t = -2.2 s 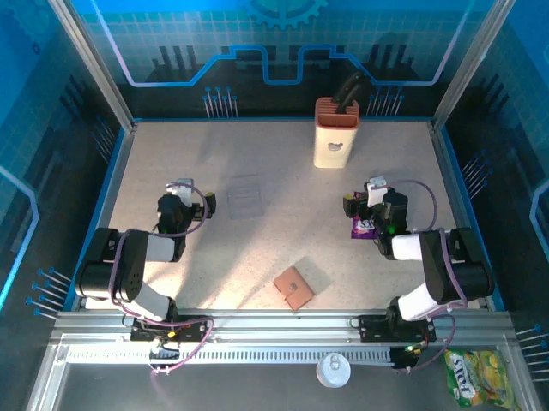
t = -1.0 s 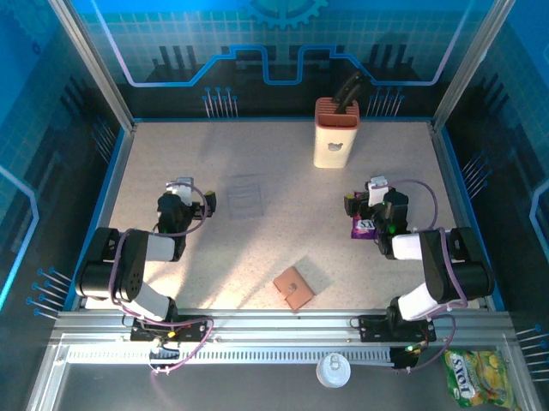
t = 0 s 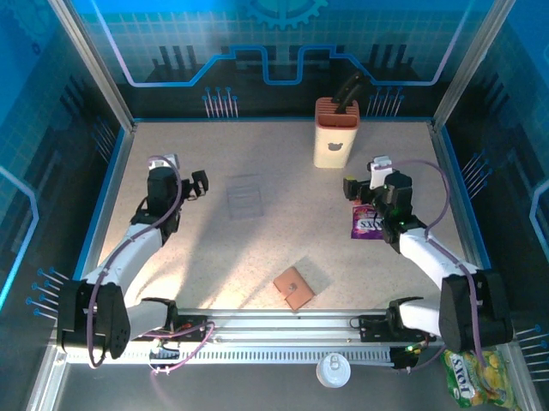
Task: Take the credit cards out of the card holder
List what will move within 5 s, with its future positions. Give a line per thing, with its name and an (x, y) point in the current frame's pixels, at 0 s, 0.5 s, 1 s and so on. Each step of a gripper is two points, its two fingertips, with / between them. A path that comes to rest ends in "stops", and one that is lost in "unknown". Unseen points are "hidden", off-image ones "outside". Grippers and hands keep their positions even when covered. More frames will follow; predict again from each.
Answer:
clear plastic tray: (244, 196) (244, 196) (246, 196) (258, 195) (278, 193) (286, 191) stops
robot's left gripper: (169, 181)/(199, 175) (197, 195)/(222, 187) (221, 201)/(242, 190) (239, 192)/(259, 182) (264, 193)/(284, 185) (270, 187)/(289, 179) (267, 186)/(287, 178) (252, 207)/(271, 197) (238, 216)/(259, 207) (236, 218)/(256, 209) (235, 221)/(255, 212)
robot's right gripper: (350, 177)/(380, 172) (331, 191)/(357, 188) (331, 201)/(357, 199) (329, 204)/(355, 203) (328, 206)/(353, 204) (326, 210)/(350, 209) (316, 225)/(337, 225) (289, 287)/(308, 280) (271, 318)/(291, 306) (267, 321)/(288, 307) (286, 296)/(311, 288)

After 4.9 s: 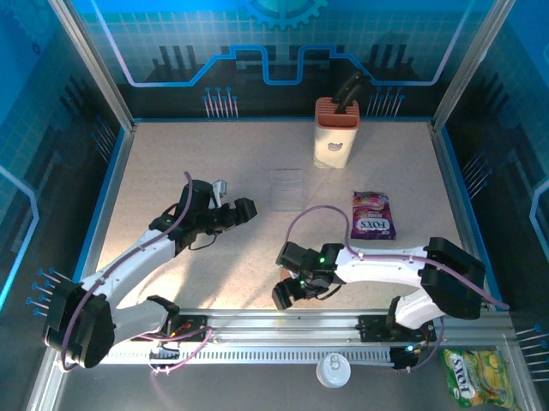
brown leather card holder: (294, 283) (291, 276) (288, 269) (287, 266) (287, 265) (281, 254) stops
robot's left gripper: (235, 220)/(255, 210) (234, 230)/(253, 219) (233, 241)/(253, 230) (227, 246)/(246, 234) (222, 249)/(242, 237) (226, 251)/(245, 240) (235, 251)/(253, 240) (249, 247)/(261, 239) (267, 247)/(268, 247) (264, 246)/(265, 246) (262, 249)/(262, 249)
robot's right gripper: (282, 303)/(306, 292) (288, 275)/(313, 270) (270, 260)/(299, 253) (275, 269)/(305, 262) (274, 270)/(300, 265) (266, 254)/(291, 251) (272, 257)/(296, 255) (279, 251)/(304, 251) (284, 253)/(302, 253) (279, 251)/(292, 250) (278, 252)/(290, 251)

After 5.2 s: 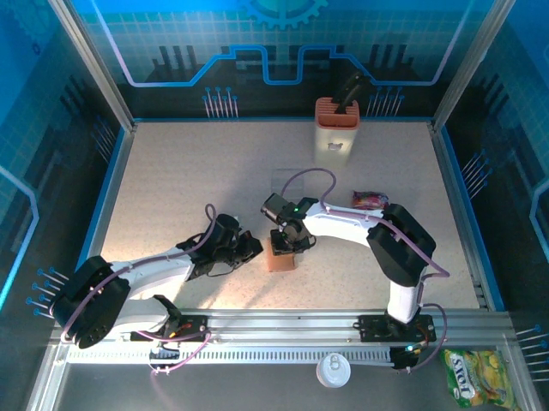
robot's right gripper: (279, 252)/(289, 251) (281, 252)/(289, 251) (281, 252)/(285, 252) (281, 253)/(286, 252) (292, 250)/(298, 250) (295, 252)/(302, 252) (295, 254)/(298, 254) (302, 249)/(303, 249) (300, 246)/(302, 246) (283, 246)/(285, 245) (291, 246)/(293, 246)

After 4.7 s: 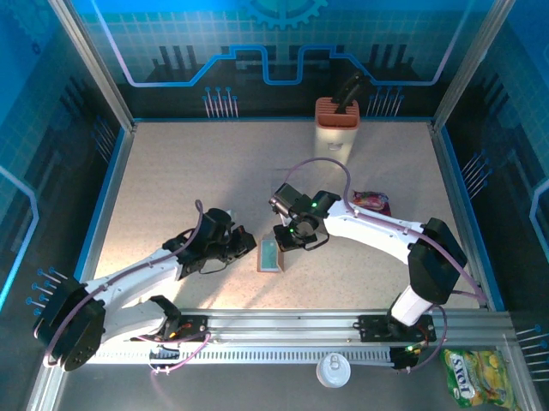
robot's left gripper: (255, 244)/(256, 244) (258, 249)/(259, 249) (261, 254)/(261, 254) (258, 258)/(258, 258) (257, 259)/(258, 259) (257, 259)/(257, 259) (257, 259)/(257, 259) (256, 259)/(256, 259) stops
robot's right gripper: (283, 246)/(286, 246) (297, 247)/(299, 246) (310, 254)/(312, 254) (312, 255)/(314, 255) (313, 257)/(315, 256) (315, 255)/(325, 253) (324, 254)/(339, 252) (308, 238)/(324, 236) (268, 252)/(283, 246) (285, 254)/(305, 250) (294, 253)/(316, 248)

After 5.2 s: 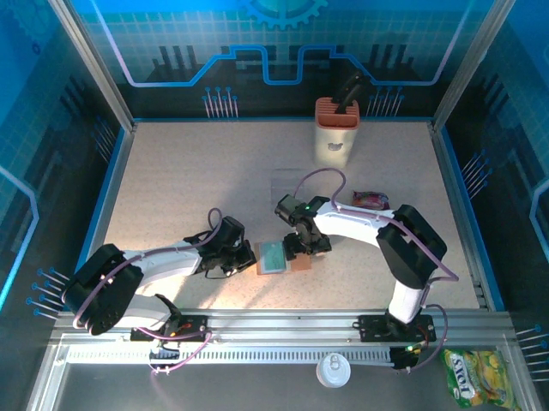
robot's left gripper: (253, 262)/(254, 262) (253, 262)/(254, 262) (253, 261)/(253, 261) (256, 252)/(256, 252) (262, 250)/(263, 250) (266, 255)/(266, 255) (265, 256)/(265, 256) (264, 256)/(264, 256) (264, 256)/(264, 256) (263, 257)/(264, 256) (266, 253)/(266, 253)
robot's right gripper: (295, 256)/(318, 251) (294, 259)/(318, 253) (295, 259)/(317, 254) (290, 252)/(312, 249) (280, 254)/(297, 254) (276, 252)/(289, 253) (275, 252)/(287, 253) (273, 254)/(282, 255) (275, 255)/(283, 256) (278, 256)/(287, 257) (280, 253)/(289, 254)

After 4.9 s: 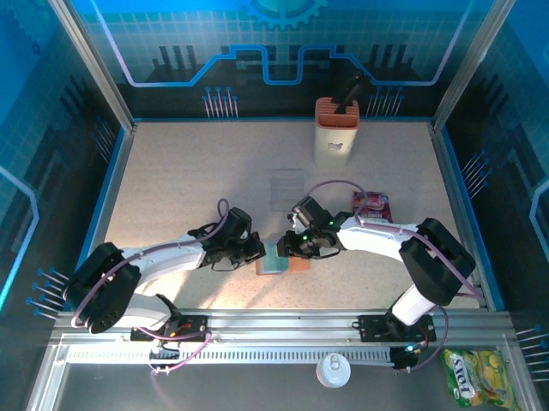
green credit card: (274, 256) (274, 256) (274, 256) (274, 256) (278, 256) (286, 249) (287, 227) (288, 206) (289, 191) (289, 193) (289, 199)
robot's left gripper: (263, 254)/(264, 254) (267, 255)/(268, 255) (266, 257)/(267, 257) (266, 257)/(267, 257) (266, 257)/(266, 257) (264, 257)/(264, 257) (262, 246)/(262, 245) (257, 247)/(257, 247) (244, 245)/(245, 245) (236, 244)/(237, 244) (237, 245)/(238, 245)
robot's right gripper: (280, 254)/(289, 255) (282, 254)/(290, 255) (281, 257)/(289, 258) (284, 257)/(287, 257) (286, 255)/(288, 256) (293, 251)/(294, 251) (295, 224)/(295, 224) (291, 200)/(291, 199) (291, 188)/(291, 187) (290, 189)/(290, 188) (291, 197)/(291, 197)

